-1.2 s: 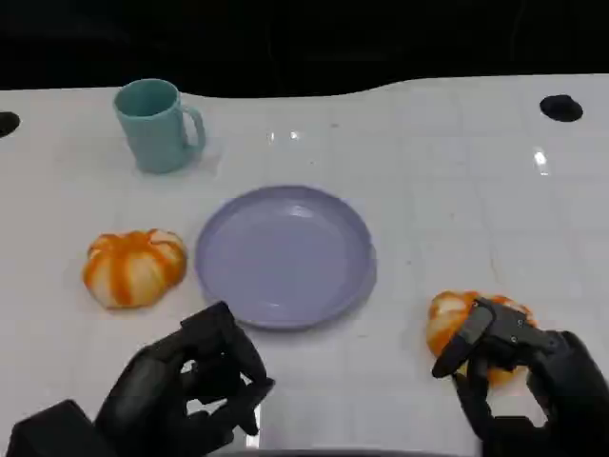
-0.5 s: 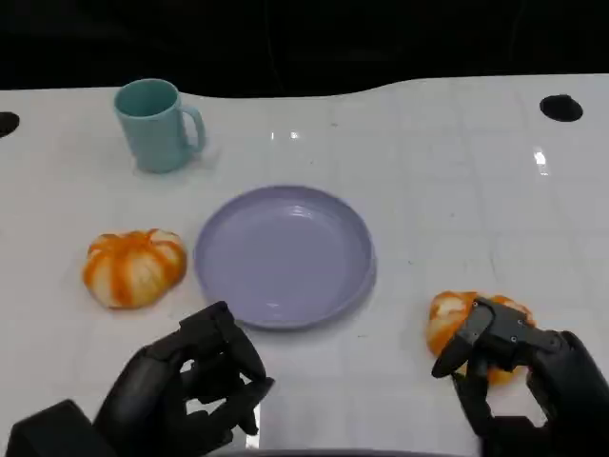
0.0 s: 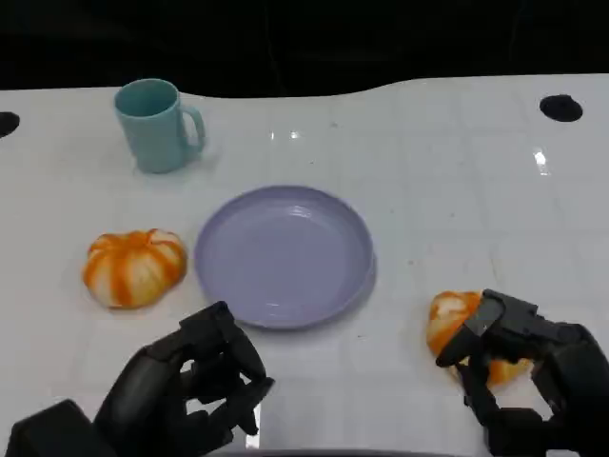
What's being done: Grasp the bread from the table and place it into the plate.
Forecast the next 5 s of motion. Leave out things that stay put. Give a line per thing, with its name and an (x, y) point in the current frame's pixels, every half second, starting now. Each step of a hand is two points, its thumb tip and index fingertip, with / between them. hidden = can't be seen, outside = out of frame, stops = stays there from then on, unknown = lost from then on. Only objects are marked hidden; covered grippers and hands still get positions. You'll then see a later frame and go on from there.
orange striped bread roll: (481, 337) (481, 337) (481, 337) (481, 337) (478, 335) (464, 319) (450, 287) (436, 255) (399, 231) (331, 225) (289, 244)
left robot hand: (273, 381)/(263, 380) (272, 380)/(262, 380) (276, 381)/(265, 380) (280, 382)/(270, 381) (282, 384)/(273, 383) (284, 385)/(275, 384) (284, 385)/(275, 384) (284, 385)/(275, 384) (287, 387)/(278, 387) (293, 393)/(285, 392) (295, 395)/(285, 394)
right robot hand: (458, 365)/(439, 363) (471, 386)/(435, 319) (490, 397)/(437, 301) (503, 397)/(441, 293) (488, 375)/(446, 300) (459, 350)/(434, 290) (444, 325)/(424, 267) (428, 300)/(414, 244) (391, 279)/(378, 226) (329, 268)/(309, 214) (303, 271)/(272, 203)

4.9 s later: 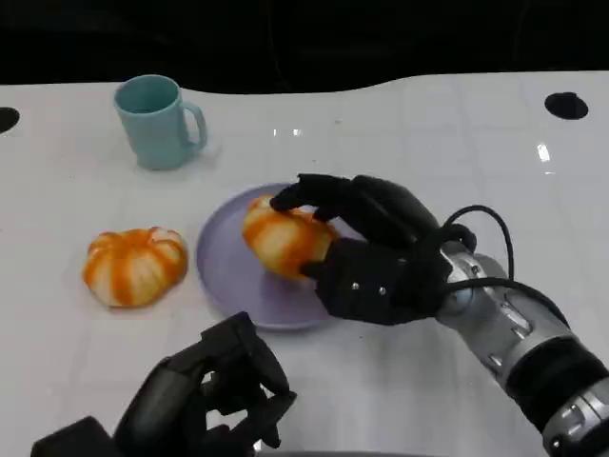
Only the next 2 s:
orange striped bread roll: (291, 237) (282, 272) (280, 279) stops
right robot hand: (302, 269)/(271, 204) (306, 278)/(278, 198) (345, 310)/(313, 234) (412, 328)/(383, 310) (454, 378)/(431, 384)

